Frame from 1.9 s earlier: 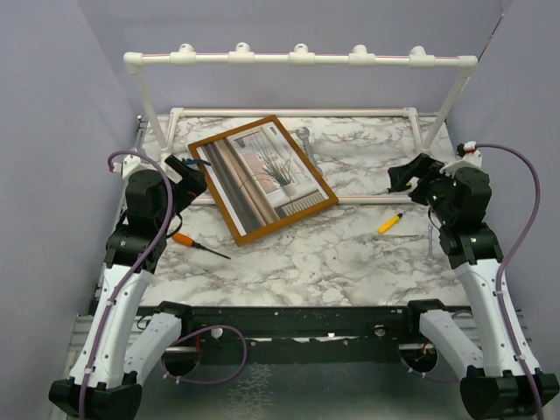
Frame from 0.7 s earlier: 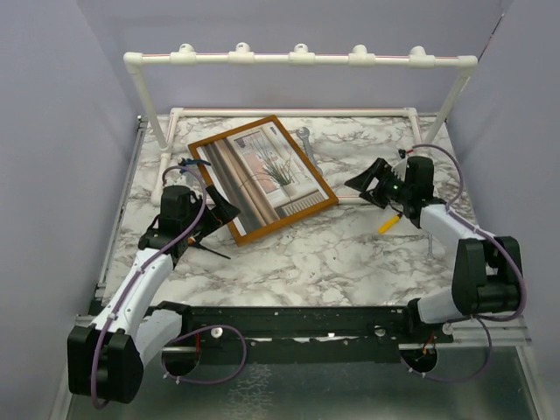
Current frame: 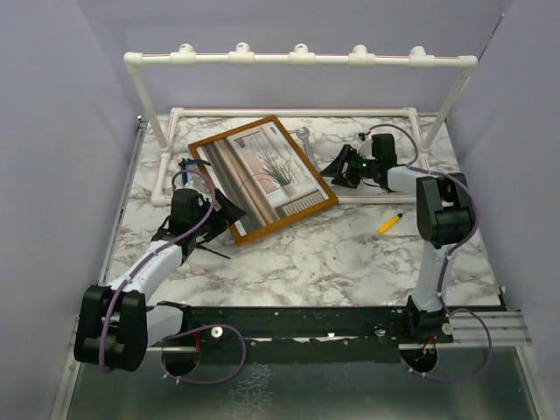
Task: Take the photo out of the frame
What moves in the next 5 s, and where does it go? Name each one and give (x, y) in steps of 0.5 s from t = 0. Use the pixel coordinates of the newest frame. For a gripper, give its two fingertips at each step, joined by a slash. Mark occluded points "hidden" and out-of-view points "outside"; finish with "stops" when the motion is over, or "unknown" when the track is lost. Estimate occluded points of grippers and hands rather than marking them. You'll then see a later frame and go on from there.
wooden picture frame: (261, 177) (261, 177) (267, 178) (283, 189) (295, 201) stops
robot's left gripper: (227, 226)/(245, 212) (231, 226)/(242, 218) (231, 227)/(238, 222) (236, 232)/(245, 227) (234, 238)/(254, 230) (205, 234)/(229, 219) (219, 228)/(245, 218) (252, 228)/(278, 227) (232, 224)/(256, 219) (227, 228)/(244, 222) (232, 232)/(244, 228)
robot's right gripper: (321, 174)/(331, 182) (317, 182)/(322, 187) (323, 188)/(326, 190) (337, 213)/(341, 215) (339, 234)/(353, 241) (345, 222)/(360, 228) (348, 226)/(356, 229) (345, 229)/(355, 233) (340, 219)/(352, 225) (337, 217)/(345, 222) (338, 217)/(342, 220)

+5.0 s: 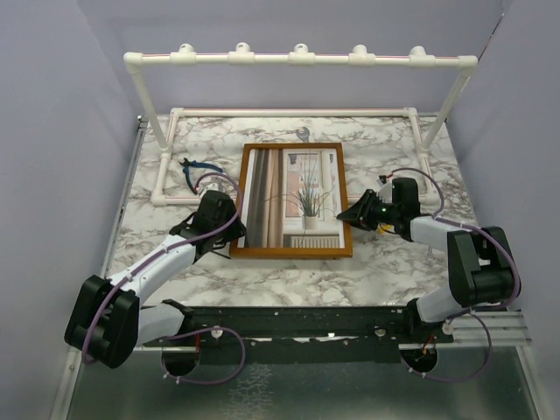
wooden picture frame: (292, 199) (304, 187) (314, 179) (309, 180) (308, 180) (308, 180) (307, 179) (309, 171) (304, 168) (282, 176) (280, 183)
robot's left gripper: (232, 232)/(244, 228) (229, 222)/(250, 215) (267, 209)/(297, 214) (330, 219)/(361, 242) (328, 209)/(355, 227) (338, 214)/(347, 220) (339, 216)/(341, 218) (334, 200)/(338, 201) (300, 197)/(305, 197) (266, 213)/(270, 212) (258, 223)/(261, 222)
robot's right gripper: (338, 217)/(342, 220) (347, 184)/(352, 187) (359, 167)/(363, 169) (354, 170)/(358, 172) (353, 170)/(356, 173) (353, 170)/(356, 173) (351, 158)/(367, 167) (387, 141)/(409, 151) (372, 180)/(391, 191) (346, 212)/(356, 220) (328, 226)/(337, 233)

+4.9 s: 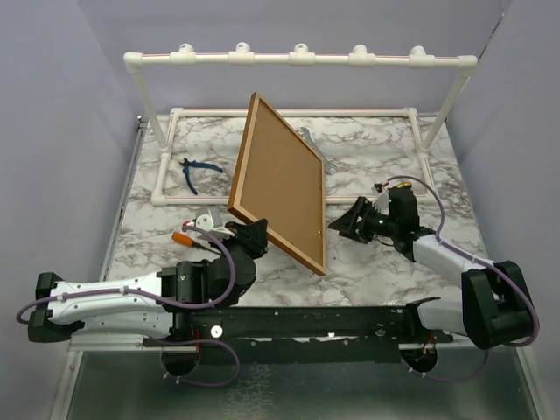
wooden picture frame: (281, 183) (278, 186) (274, 188) (278, 183) (291, 190) (295, 203) (291, 210) stops
robot's left gripper: (261, 222)/(264, 221) (254, 226)/(257, 225) (249, 229)/(252, 228) (249, 230)/(252, 229) (264, 239)/(267, 238) (254, 265)/(270, 260) (247, 264)/(271, 256) (228, 246)/(252, 240) (222, 228)/(248, 222) (218, 215)/(241, 206) (219, 230)/(237, 219)
robot's right gripper: (330, 225)/(339, 232) (325, 218)/(332, 223) (317, 218)/(318, 220) (323, 210)/(325, 211) (342, 216)/(344, 217) (346, 213)/(348, 214) (349, 211)/(351, 212) (345, 211)/(356, 213) (342, 215)/(352, 217) (344, 216)/(351, 218) (346, 207)/(354, 209)

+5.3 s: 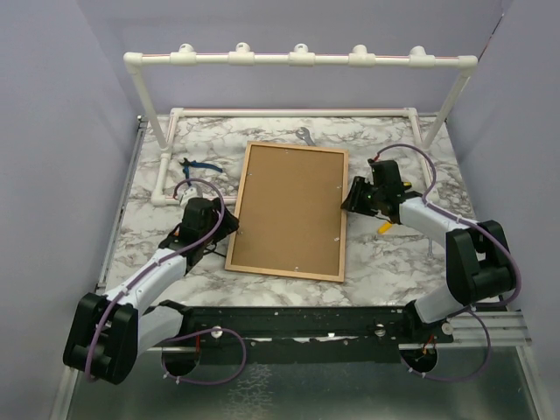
robot's left gripper: (218, 230)/(236, 219) (216, 231)/(235, 221) (219, 231)/(237, 221) (229, 228)/(244, 221) (236, 232)/(251, 226) (239, 234)/(254, 228) (228, 231)/(246, 224) (229, 231)/(247, 223) (233, 229)/(250, 222) (237, 230)/(254, 223) (243, 232)/(259, 226)
robot's right gripper: (343, 206)/(352, 209) (343, 211)/(347, 212) (347, 203)/(354, 204) (355, 198)/(368, 202) (394, 215)/(405, 225) (394, 228)/(400, 236) (392, 233)/(397, 242) (389, 232)/(394, 241) (384, 233)/(387, 238) (391, 235)/(392, 238) (400, 218)/(401, 218)

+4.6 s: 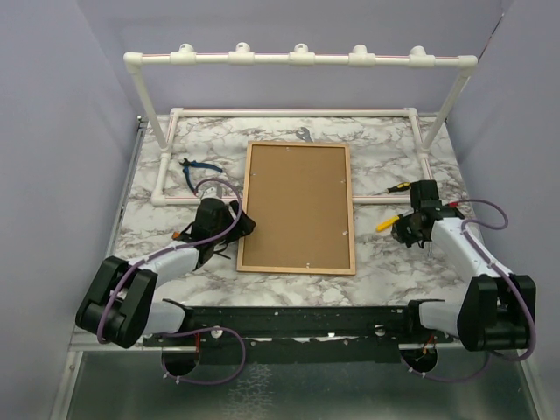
thin clear-handled screwdriver: hidden hidden hidden (326, 210) (308, 214) (300, 219) (299, 224) (298, 226) (298, 227) (296, 221) (293, 207)
robot's left gripper: (238, 230)/(255, 223) (248, 234)/(264, 229) (236, 232)/(259, 224) (256, 206)/(270, 200) (285, 208)/(296, 205) (289, 207)/(297, 204) (290, 202)/(296, 200) (290, 203)/(295, 202) (289, 202)/(293, 200) (290, 203)/(290, 203) (278, 185)/(278, 185)
robot's right gripper: (396, 235)/(396, 236) (397, 213)/(397, 213) (375, 202)/(375, 202) (325, 218)/(326, 218) (310, 224)/(310, 224) (302, 228)/(302, 228) (301, 233)/(301, 233) (300, 235)/(300, 235) (301, 236)/(301, 236) (297, 239)/(306, 232) (295, 220)/(307, 218)

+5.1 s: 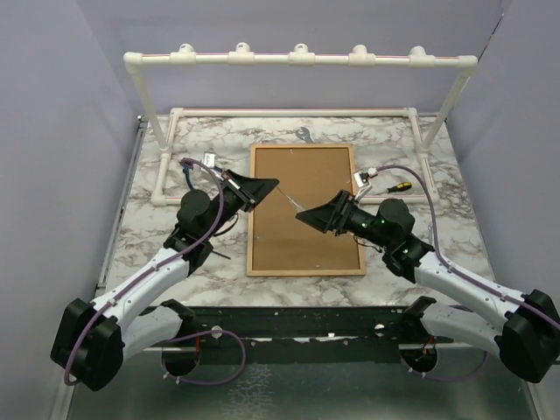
thin clear-handled screwdriver: (294, 203) (288, 191) (284, 183) (283, 183) (287, 189) (299, 203) (310, 218) (306, 223) (298, 225) (295, 228) (297, 230)
robot's left gripper: (277, 179)/(277, 179) (264, 164)/(264, 164) (261, 163)/(261, 163) (260, 163)/(260, 163) (259, 162)/(259, 162) (254, 178)/(260, 168) (245, 213)/(268, 203) (234, 224)/(260, 214) (236, 223)/(256, 218) (241, 223)/(258, 219) (247, 223)/(257, 221)
robot's right gripper: (298, 214)/(307, 215) (297, 181)/(296, 188) (288, 181)/(287, 185) (287, 182)/(286, 184) (285, 184)/(284, 185) (305, 186)/(305, 187) (312, 214)/(314, 214) (304, 220)/(306, 220) (292, 227)/(294, 227) (293, 227)/(294, 227) (296, 230)/(297, 229)

